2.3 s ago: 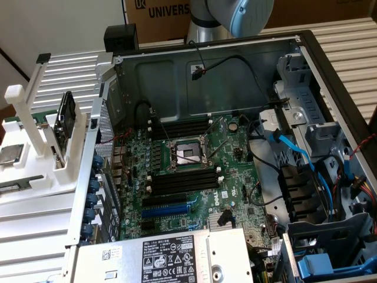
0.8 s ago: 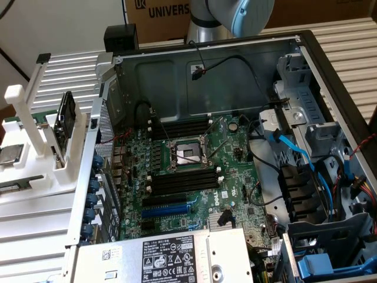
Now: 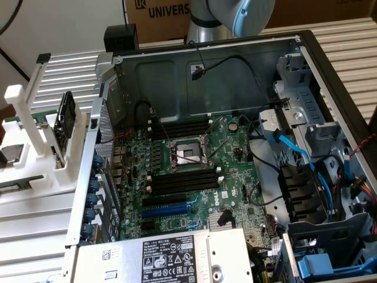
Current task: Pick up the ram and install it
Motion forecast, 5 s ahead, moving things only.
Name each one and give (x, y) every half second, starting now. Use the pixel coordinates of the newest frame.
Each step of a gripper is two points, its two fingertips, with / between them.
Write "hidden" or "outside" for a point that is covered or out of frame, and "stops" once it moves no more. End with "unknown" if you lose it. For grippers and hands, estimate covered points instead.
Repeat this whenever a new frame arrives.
black robot gripper: (2, 167)/(5, 162) (6, 172)/(10, 165) (10, 176)/(15, 166) (13, 179)/(18, 166) (14, 181)/(19, 168) (16, 183)/(20, 169) (16, 184)/(21, 171) (17, 185)/(21, 173) (18, 187)/(22, 174) stops

